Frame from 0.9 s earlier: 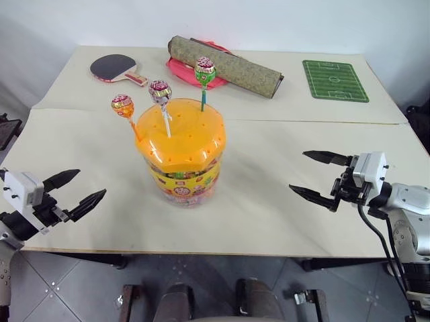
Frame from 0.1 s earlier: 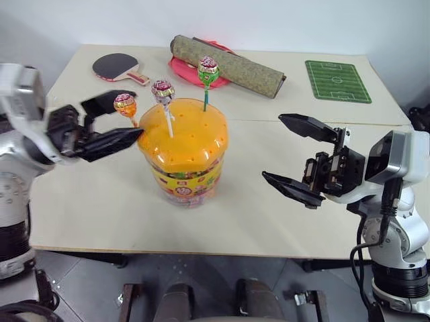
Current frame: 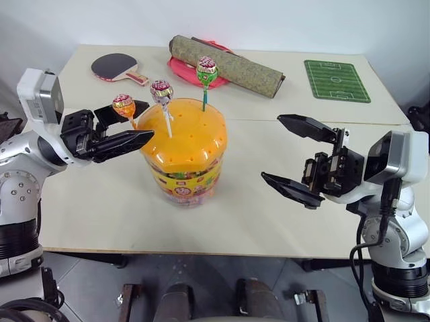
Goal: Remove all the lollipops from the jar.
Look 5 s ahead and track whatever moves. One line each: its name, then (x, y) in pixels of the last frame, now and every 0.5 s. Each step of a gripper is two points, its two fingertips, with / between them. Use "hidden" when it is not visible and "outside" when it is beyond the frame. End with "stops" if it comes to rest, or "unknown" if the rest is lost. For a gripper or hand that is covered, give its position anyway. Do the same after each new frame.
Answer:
orange lollipop: (128, 115) (99, 144) (69, 174) (65, 194) (66, 199) (65, 201) (66, 201) (66, 201) (61, 204) stops
purple lollipop with white stick: (164, 105) (163, 105) (161, 106) (162, 106) (168, 105) (169, 109) (171, 116) (148, 113) (98, 111) (68, 146) (84, 157)
green lollipop: (206, 82) (205, 82) (203, 83) (203, 83) (209, 83) (207, 84) (203, 85) (201, 86) (196, 87) stops
blue lollipop: (206, 78) (204, 78) (203, 79) (203, 79) (209, 79) (205, 80) (199, 80) (197, 81) (191, 81) stops
left gripper: (149, 105)/(155, 133) (113, 142)/(116, 158) (76, 179)/(78, 182) (61, 195)/(73, 198) (92, 108)/(108, 141) (145, 89)/(154, 125) (157, 109)/(159, 136) (141, 117)/(140, 136) (104, 119)/(104, 128) (79, 154)/(81, 156) (76, 150)/(86, 163)
right gripper: (277, 117)/(261, 174) (264, 138)/(258, 192) (251, 159)/(255, 210) (260, 162)/(263, 211) (279, 136)/(275, 189) (284, 126)/(273, 179) (283, 127)/(271, 177) (275, 134)/(266, 186) (264, 145)/(260, 199) (251, 160)/(254, 211) (252, 130)/(249, 175)

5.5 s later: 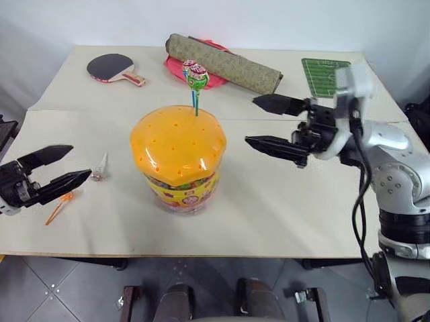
orange lollipop: (60, 205) (55, 208) (56, 208) (50, 214) (50, 214) (50, 214) (50, 214) (50, 215) (50, 215) hidden hidden
purple lollipop with white stick: (100, 168) (95, 171) (95, 171) (90, 174) (90, 174) (89, 174) (89, 173) (88, 173) (88, 173) stops
green lollipop: (197, 87) (191, 88) (200, 70) (299, 117) (327, 177) (325, 178) (326, 179) (328, 179) (327, 178) (325, 175) (324, 174)
blue lollipop: (191, 80) (184, 81) (186, 81) (181, 81) (179, 80) (177, 80) (193, 54) (209, 29) (257, 47) (315, 130) (339, 158)
candy jar with orange lid: (178, 159) (173, 160) (174, 159) (170, 161) (169, 160) (167, 160) (167, 160) (168, 160) (168, 160) (164, 160) (163, 160)
left gripper: (73, 147)/(92, 171) (81, 116)/(90, 145) (91, 112)/(96, 144) (121, 142)/(125, 187) (107, 164)/(109, 208) (81, 141)/(83, 176) (81, 140)/(81, 176) (81, 140)/(79, 176) (90, 152)/(87, 194) (105, 172)/(105, 216) (111, 180)/(114, 221)
right gripper: (253, 100)/(245, 139) (192, 96)/(183, 125) (183, 78)/(179, 86) (287, 123)/(286, 126) (324, 174)/(322, 182) (271, 81)/(266, 114) (249, 52)/(246, 73) (228, 22)/(225, 32) (252, 52)/(249, 56) (313, 130)/(310, 135) (337, 154)/(329, 163)

